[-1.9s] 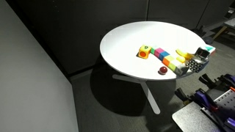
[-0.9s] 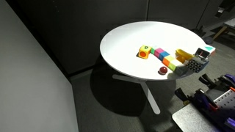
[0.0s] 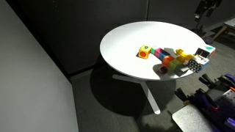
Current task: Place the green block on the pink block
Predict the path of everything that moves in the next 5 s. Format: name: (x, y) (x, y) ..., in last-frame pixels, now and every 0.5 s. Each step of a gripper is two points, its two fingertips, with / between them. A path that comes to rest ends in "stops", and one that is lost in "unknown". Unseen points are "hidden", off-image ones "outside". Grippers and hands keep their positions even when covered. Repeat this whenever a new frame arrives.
gripper: (207, 17)/(196, 22) (197, 22)/(187, 26) (197, 23)/(187, 27) (196, 23)/(187, 27) (190, 24)/(181, 29) (181, 28)/(172, 33) (173, 34)/(165, 38) (170, 38)/(161, 42) (167, 40)/(158, 44) (165, 41)/(156, 44) (162, 41)/(154, 45)

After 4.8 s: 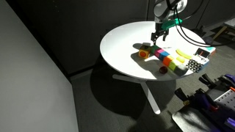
green block: (155, 49) (155, 49) (155, 49) (155, 49) (155, 49) (155, 49) (154, 47) (153, 44) (154, 42) (157, 44) (159, 46)
gripper: (163, 41)/(155, 45) (161, 42)/(153, 45) (160, 43)/(152, 47) (159, 44)/(151, 48) (158, 46)/(152, 49) (157, 46)/(152, 49) (156, 45)/(151, 47) (156, 41)/(151, 43) (157, 39)/(152, 41) (159, 41)/(154, 43) (161, 43)/(156, 45)

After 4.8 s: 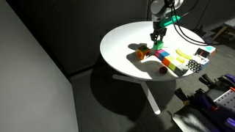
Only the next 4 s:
gripper: (161, 42)/(156, 44) (162, 43)/(157, 46) (163, 43)/(156, 47) (165, 42)/(156, 47) (167, 38)/(158, 42) (170, 34)/(161, 40) (175, 35)/(166, 40) (180, 34)/(171, 40) (178, 32)/(169, 38)

